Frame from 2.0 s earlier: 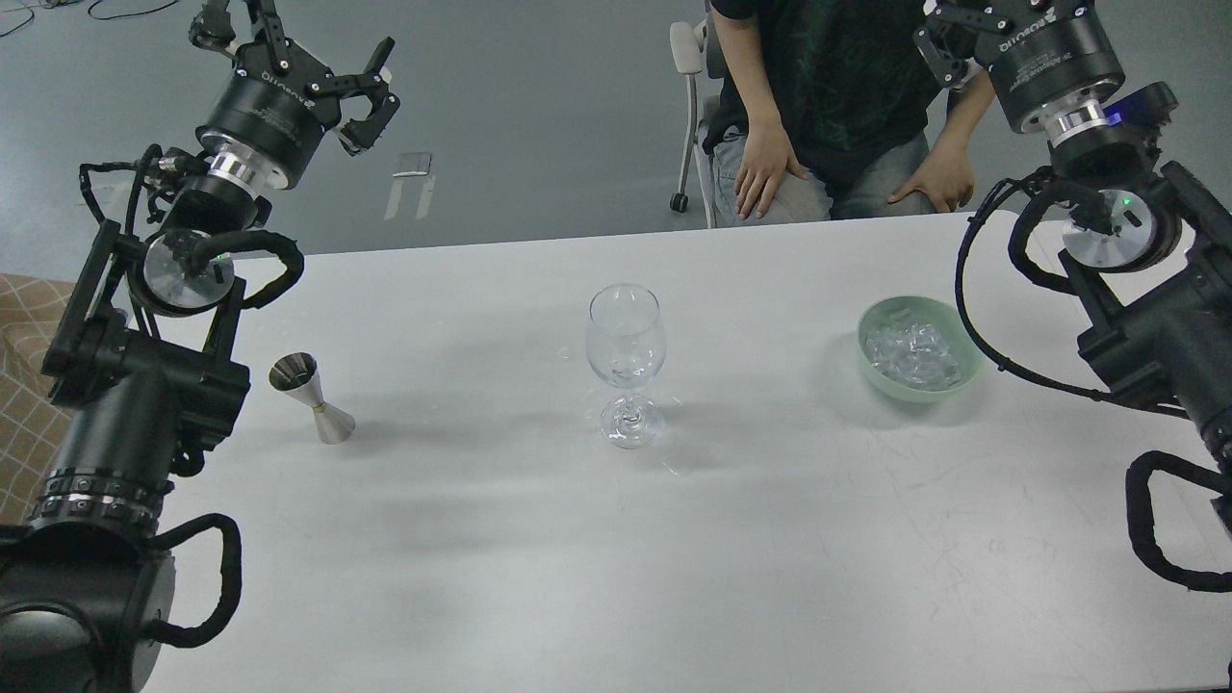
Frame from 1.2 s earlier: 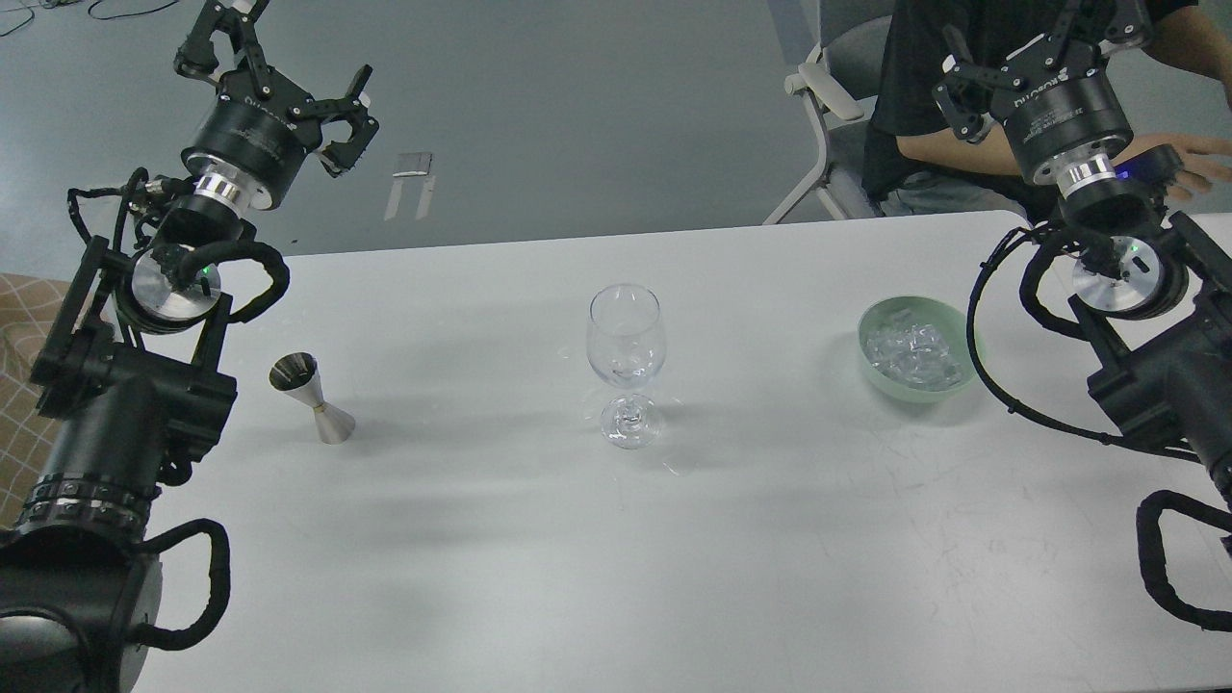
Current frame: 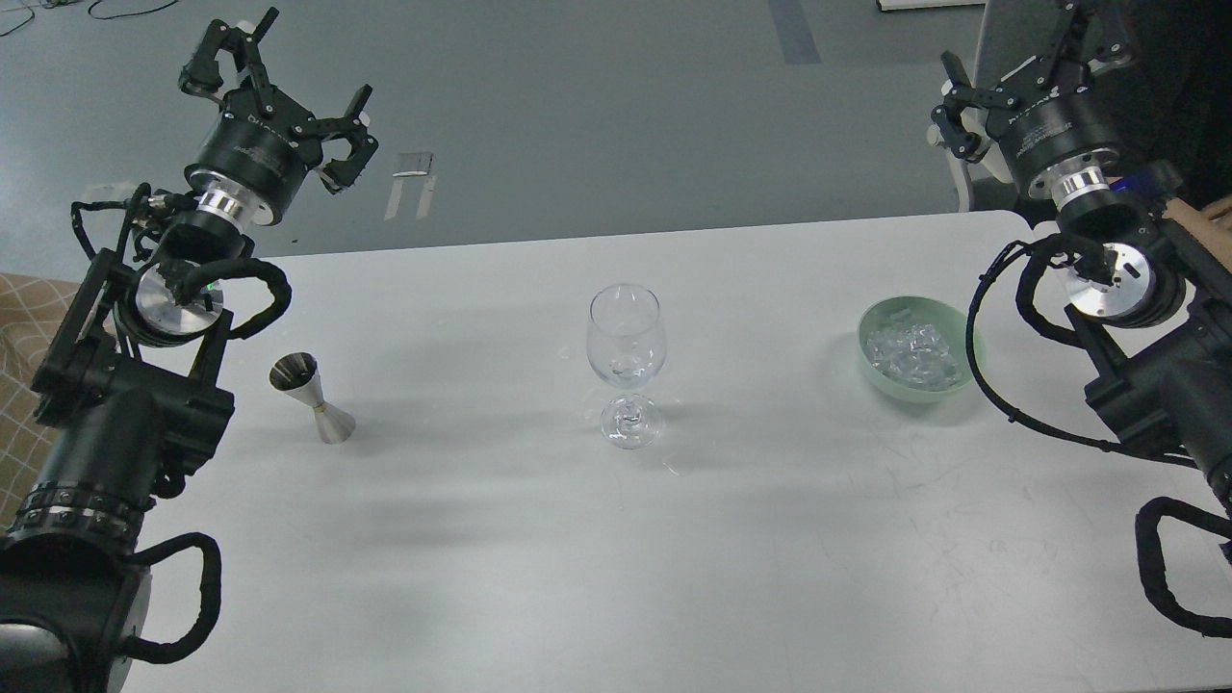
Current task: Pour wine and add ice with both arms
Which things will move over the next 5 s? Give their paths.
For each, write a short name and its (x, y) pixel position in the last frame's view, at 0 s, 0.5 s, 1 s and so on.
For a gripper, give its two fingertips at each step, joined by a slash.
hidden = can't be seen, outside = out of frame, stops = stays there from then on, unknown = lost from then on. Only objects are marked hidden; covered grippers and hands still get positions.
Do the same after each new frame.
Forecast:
robot's left gripper: (273, 13)/(360, 83) (272, 4)/(362, 74) (281, 15)/(369, 85) (296, 39)/(380, 108) (186, 113)/(291, 165) (130, 319)/(239, 339) (186, 390)/(284, 399) (226, 416)/(317, 426) (257, 413)/(342, 423) (270, 392)/(352, 402) (282, 376)/(351, 385)
robot's right gripper: outside/(951, 57) outside/(942, 59) (1001, 9)/(918, 84) (1006, 3)/(920, 78) (1006, 6)/(920, 80) (996, 14)/(912, 88) (981, 24)/(900, 96) (973, 30)/(894, 102) (968, 34)/(890, 106) stops

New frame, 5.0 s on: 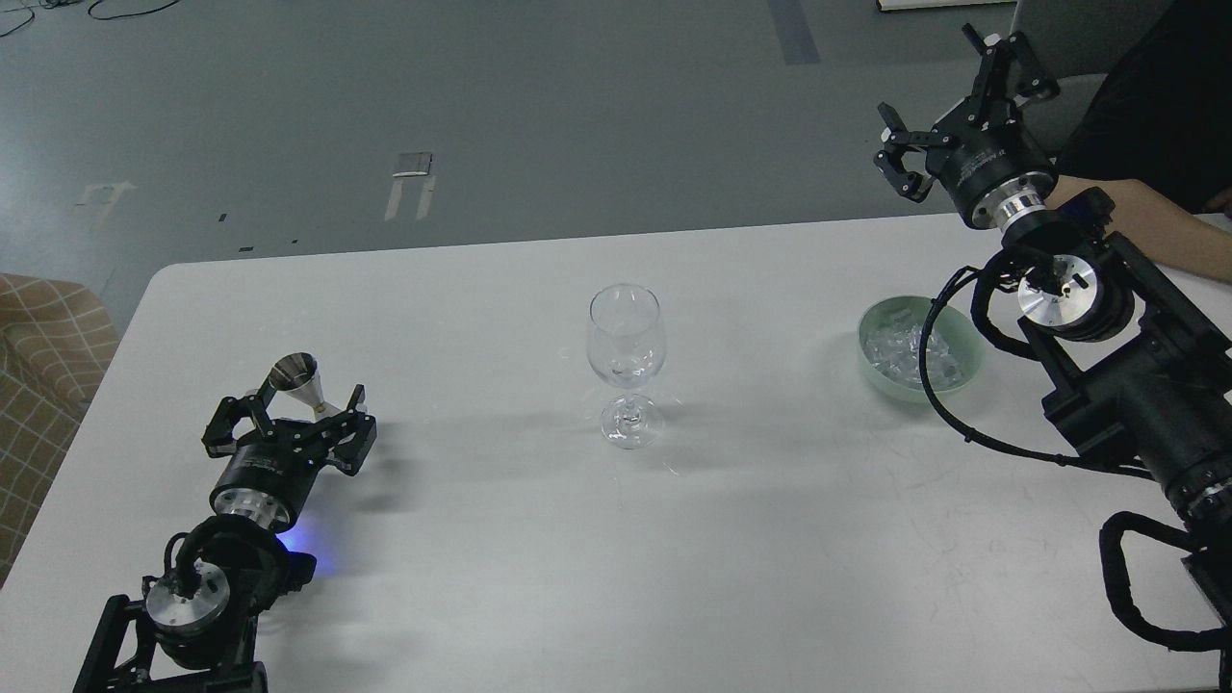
steel jigger: (312, 398) (312, 398) (315, 397) (316, 392) (322, 366) (334, 313) (346, 261) (412, 233) (451, 277) (474, 297) (517, 291)
robot's left gripper: (283, 375)/(351, 384) (297, 372)/(353, 380) (307, 360)/(357, 367) (315, 366)/(345, 370) (324, 363)/(327, 363) (318, 317)/(318, 317) (357, 244)/(357, 244) (424, 214)/(424, 214) (470, 260)/(470, 260) (494, 280)/(494, 280) (537, 269)/(537, 269)

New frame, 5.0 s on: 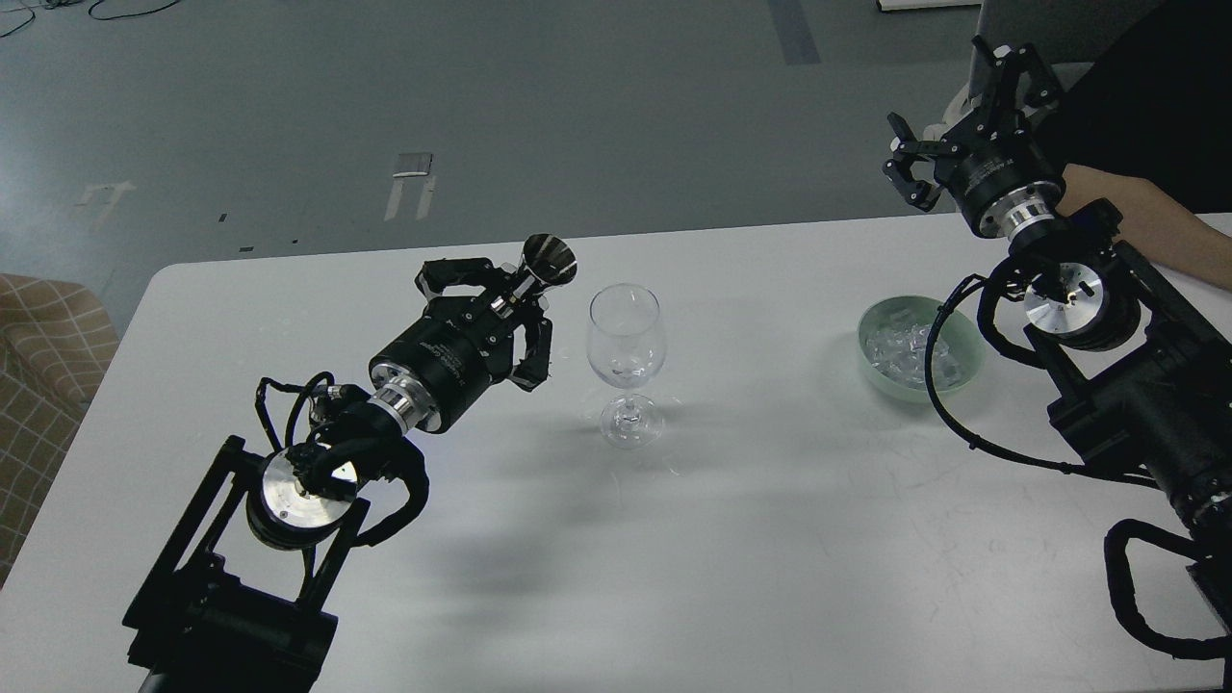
steel jigger: (518, 291) (525, 287) (538, 281) (547, 279) (557, 277) (564, 275) (558, 271) (551, 266) (545, 263) (539, 257) (533, 252)
robot's left gripper: (538, 268)/(538, 268) (545, 263)/(545, 263) (559, 259)/(559, 259) (558, 258)/(558, 258) (573, 256)/(573, 256) (583, 254)/(583, 254) (570, 243)/(570, 243) (570, 240)/(570, 240) (561, 239)/(561, 239) (559, 229)/(559, 229) (552, 224)/(552, 224)

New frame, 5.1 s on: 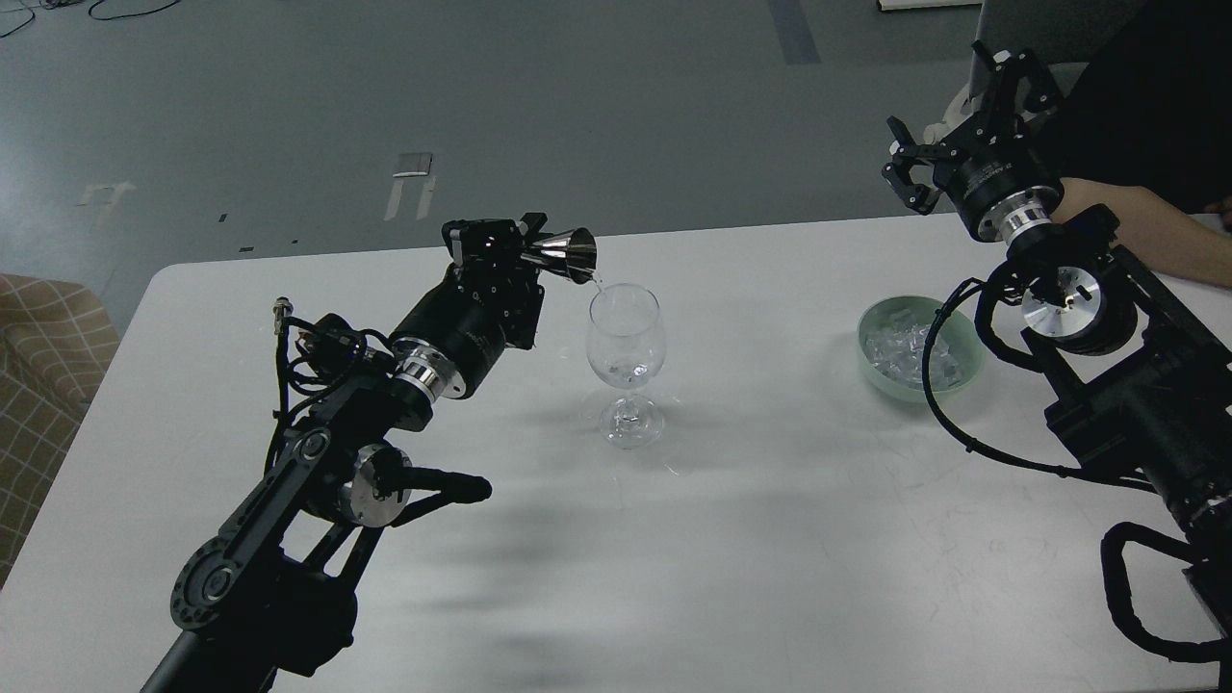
steel jigger: (531, 250) (533, 256) (537, 263) (544, 269) (552, 270) (530, 245) (399, 229) (310, 294) (289, 335) (290, 350) (292, 356)
robot's left gripper: (544, 224)/(544, 224) (535, 225)/(535, 225) (547, 234)/(547, 234) (549, 234)/(549, 234) (567, 239)/(567, 239) (557, 210)/(557, 210) (397, 209)/(397, 209) (299, 283)/(299, 283) (295, 320)/(295, 320) (291, 335)/(303, 336) (288, 347)/(305, 349)
robot's right gripper: (975, 54)/(896, 122) (975, 52)/(896, 121) (974, 51)/(895, 120) (973, 50)/(895, 119) (972, 51)/(894, 119) (974, 49)/(895, 118) (973, 52)/(894, 120) (953, 63)/(878, 131) (951, 64)/(877, 133) (951, 76)/(878, 143) (951, 77)/(877, 144)

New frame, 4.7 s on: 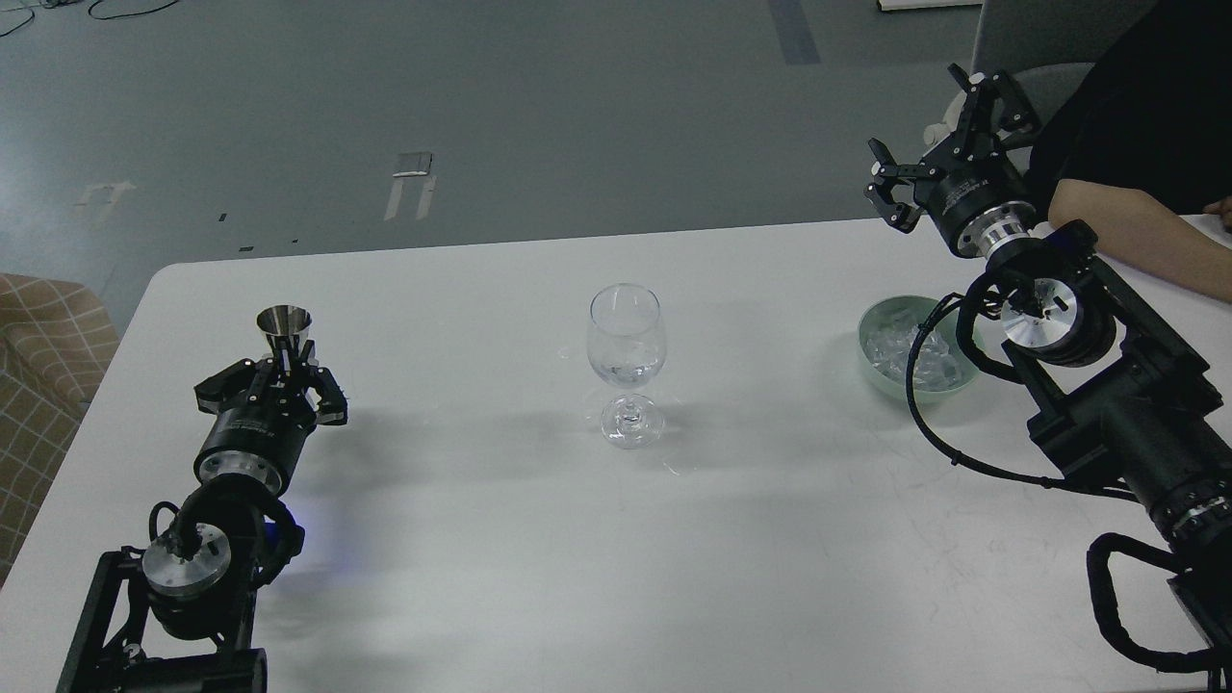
steel jigger: (291, 356) (293, 356) (295, 356) (295, 356) (296, 356) (297, 353) (300, 352) (305, 368) (310, 383) (312, 391) (311, 395)
robot's left gripper: (288, 342)/(306, 344) (286, 342)/(312, 345) (279, 343)/(322, 348) (269, 343)/(328, 351) (275, 342)/(326, 349) (303, 336)/(303, 336) (290, 332)/(318, 338) (290, 339)/(321, 345) (286, 348)/(329, 356) (283, 347)/(332, 357) (274, 351)/(344, 366)

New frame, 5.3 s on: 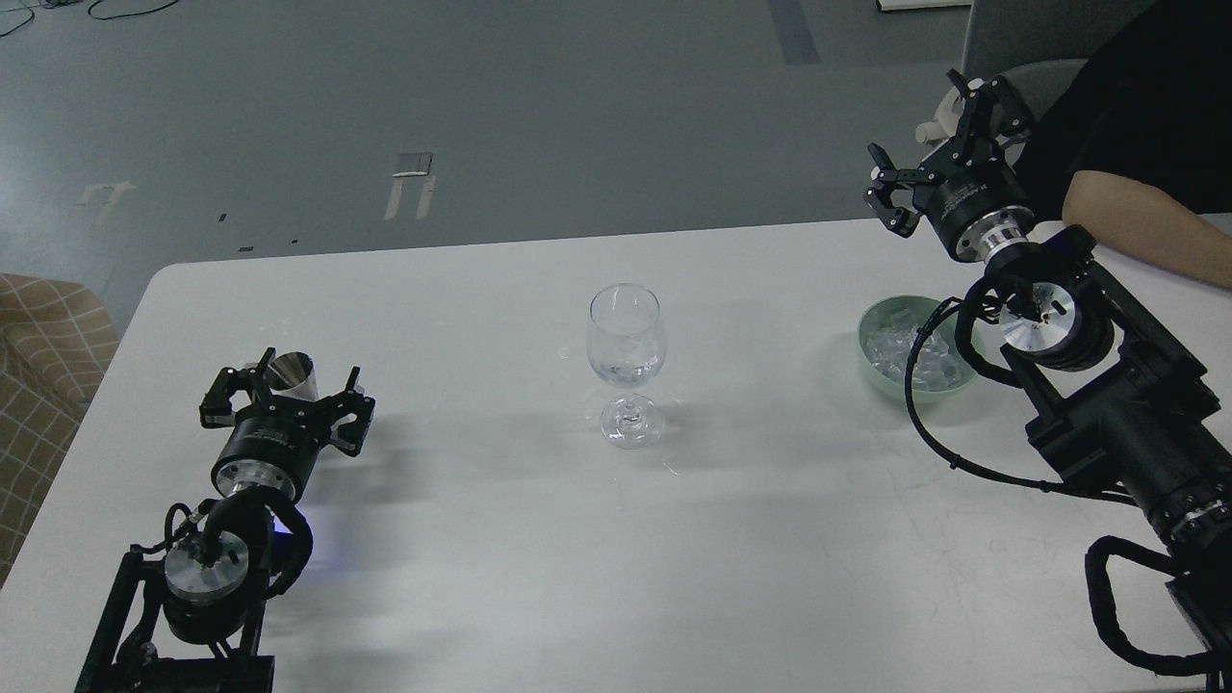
robot's left gripper: (269, 353)/(353, 371) (270, 385)/(353, 404) (242, 437)/(329, 453) (57, 391)/(166, 409) outside/(98, 291) (87, 91)/(178, 165) (162, 78)/(244, 150) (224, 73)/(301, 144) (265, 80)/(337, 151) (285, 85)/(356, 155) (294, 87)/(365, 157)
robot's right gripper: (950, 82)/(877, 148) (951, 87)/(878, 153) (958, 86)/(885, 152) (965, 86)/(891, 152) (966, 77)/(892, 145) (958, 78)/(897, 153) (922, 98)/(900, 177) (947, 187)/(988, 223) (956, 302)/(1024, 292) (935, 331)/(979, 326) (906, 328)/(948, 321)

